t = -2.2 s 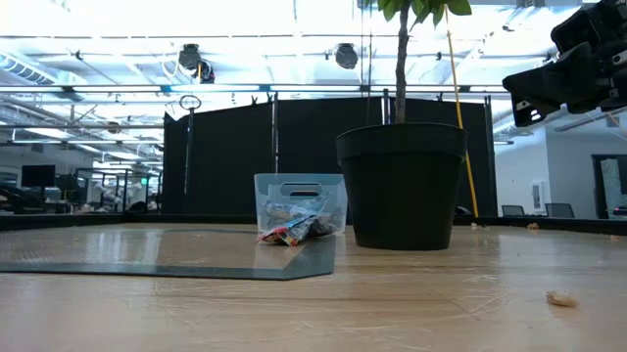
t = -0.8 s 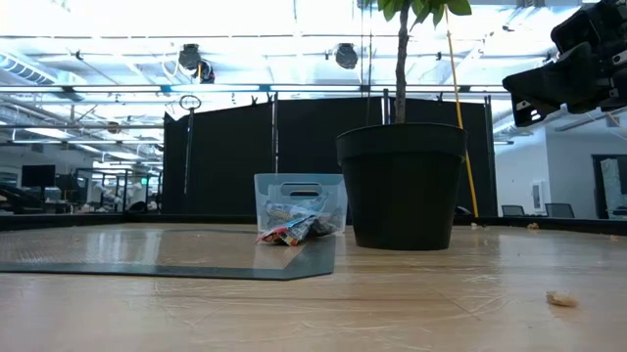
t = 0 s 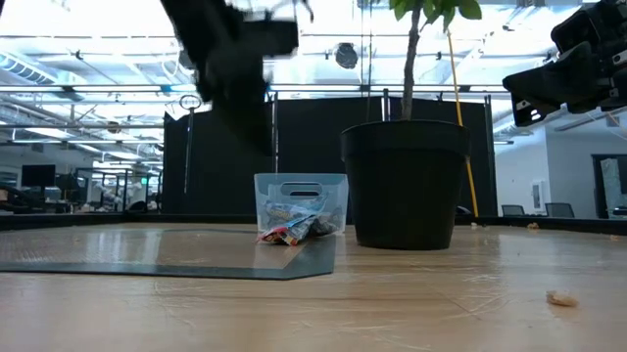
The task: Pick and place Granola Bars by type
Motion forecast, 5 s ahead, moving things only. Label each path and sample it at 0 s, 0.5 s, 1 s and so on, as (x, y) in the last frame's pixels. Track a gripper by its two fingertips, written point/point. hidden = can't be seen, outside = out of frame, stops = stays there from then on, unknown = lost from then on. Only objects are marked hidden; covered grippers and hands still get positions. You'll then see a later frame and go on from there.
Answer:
red and blue wrapped granola bar: (293, 231) (295, 231) (294, 231) (294, 232) (293, 231) (293, 231) (258, 228) (238, 227) (242, 227) stops
robot's left gripper: (266, 149)/(270, 150) (283, 216)/(289, 218) (278, 229)/(278, 229) (313, 185)/(313, 185) (311, 198)/(311, 198) (294, 226)/(294, 226) (238, 238)/(238, 238) (164, 208)/(165, 208) (219, 219)/(230, 214) (222, 226)/(242, 218) (247, 216)/(266, 203)

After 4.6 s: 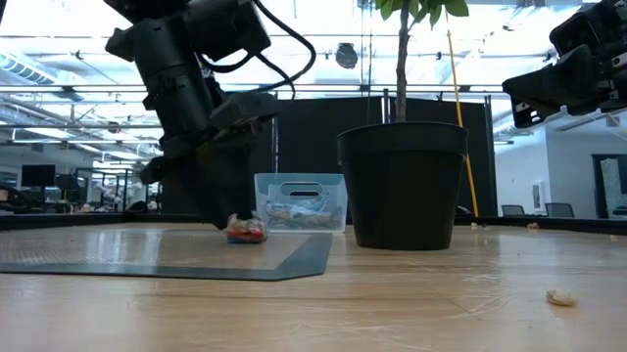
red and blue wrapped granola bar: (246, 229) (246, 228) (243, 230) (243, 229) (243, 228) (243, 228) (244, 226) (246, 218) (249, 212) hidden hidden
robot's left gripper: (228, 224)/(248, 215) (245, 217)/(264, 205) (234, 226)/(252, 217) (238, 231)/(255, 221) (247, 225)/(248, 225) (247, 225)/(248, 225) (247, 225)/(248, 225) (247, 225)/(248, 225) (264, 179)/(264, 179) (166, 32)/(167, 31) outside

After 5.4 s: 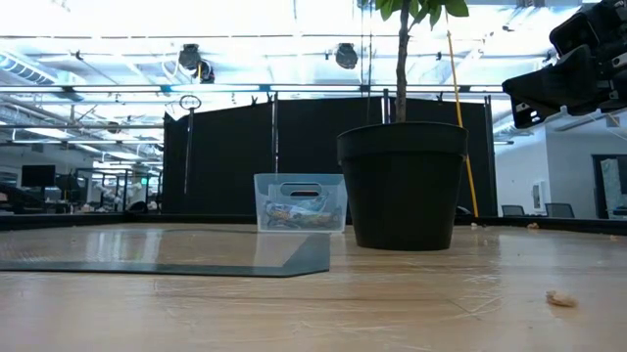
robot's left gripper: outside outside outside (68, 73)/(73, 61) (212, 88)/(215, 81) (199, 112)/(201, 107) (182, 117)/(182, 111) (168, 121)/(166, 116) stops

